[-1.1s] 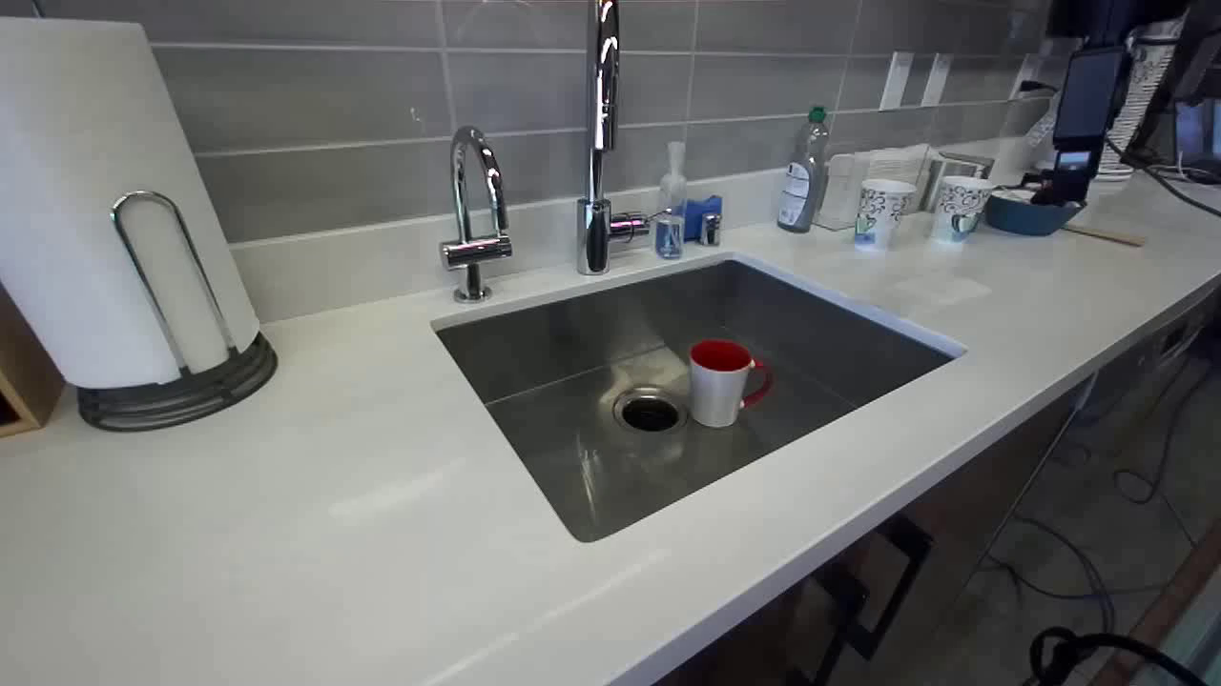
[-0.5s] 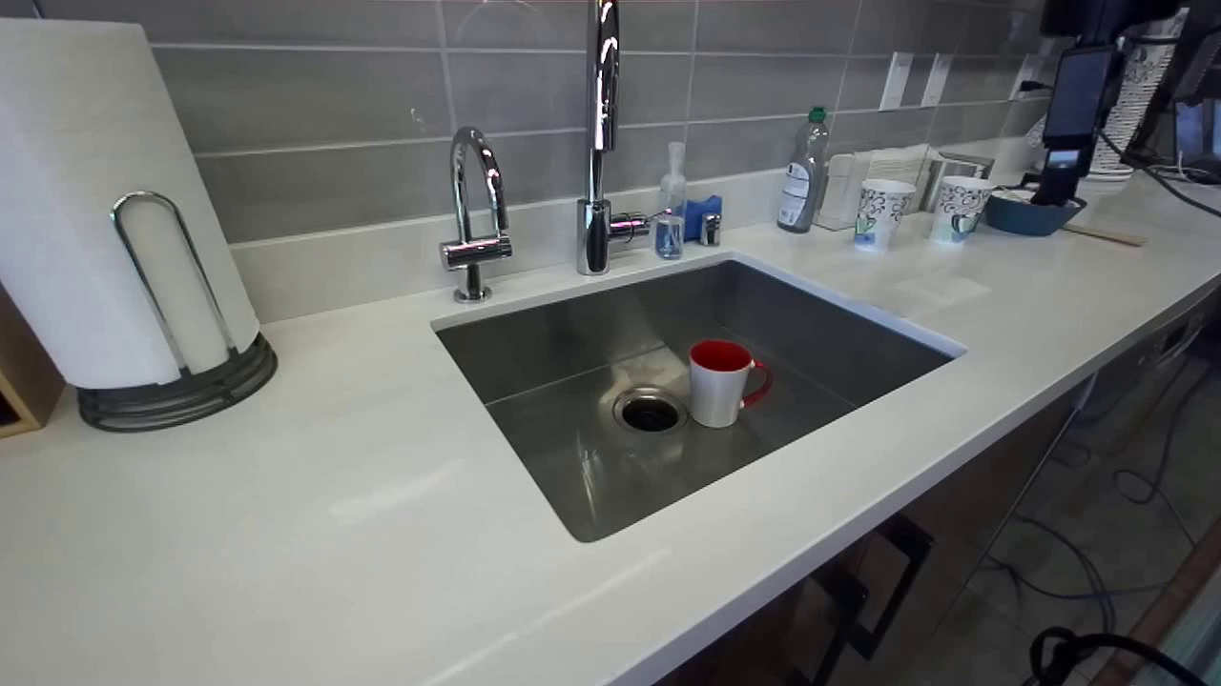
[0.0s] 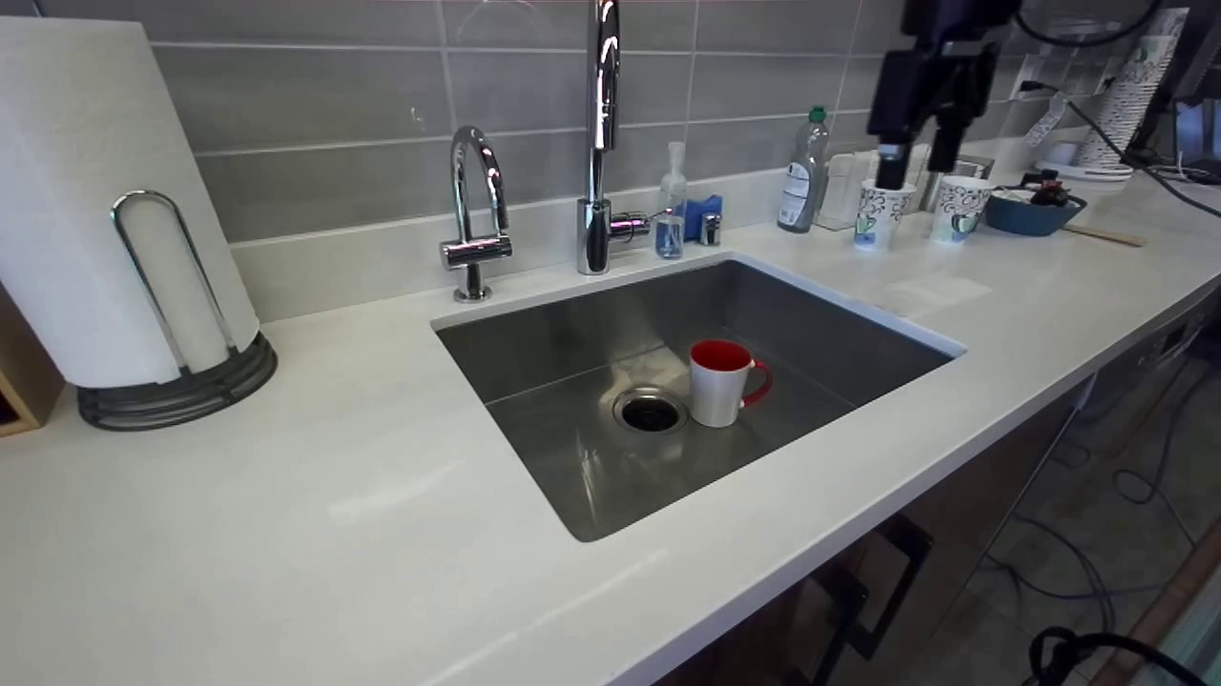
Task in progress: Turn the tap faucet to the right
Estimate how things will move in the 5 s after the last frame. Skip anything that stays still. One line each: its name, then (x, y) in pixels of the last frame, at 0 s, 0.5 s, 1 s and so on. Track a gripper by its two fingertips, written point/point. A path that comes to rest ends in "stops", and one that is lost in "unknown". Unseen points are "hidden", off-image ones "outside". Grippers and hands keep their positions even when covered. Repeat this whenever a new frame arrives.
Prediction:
tall chrome gooseneck faucet: (601, 118) (601, 118) (601, 118) (607, 117) (614, 116) (621, 114) (636, 114) (649, 114) stops
gripper: (937, 171)/(890, 188) (785, 135)/(711, 139) (670, 93)/(592, 81) (647, 93)/(572, 84) (675, 94)/(603, 97) (716, 64)/(646, 71) (768, 46)/(705, 56) (801, 49)/(740, 63) (805, 55)/(746, 69) stops

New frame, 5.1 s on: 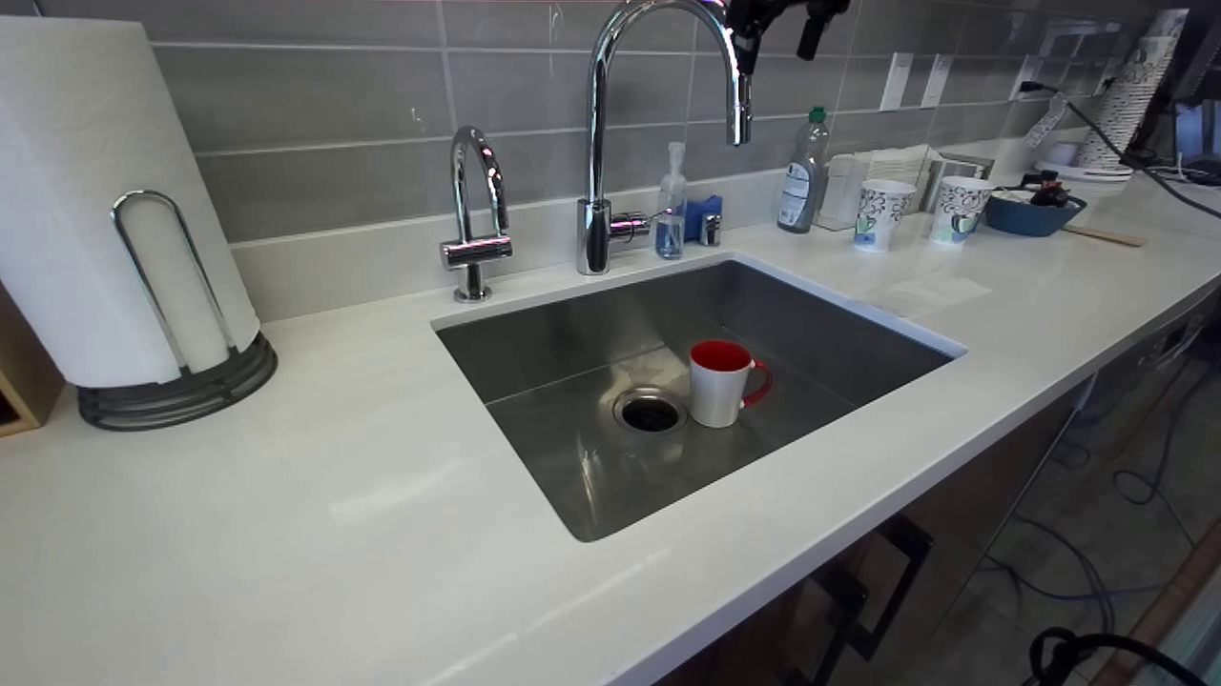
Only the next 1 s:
gripper: (803, 56)/(746, 70) outside outside

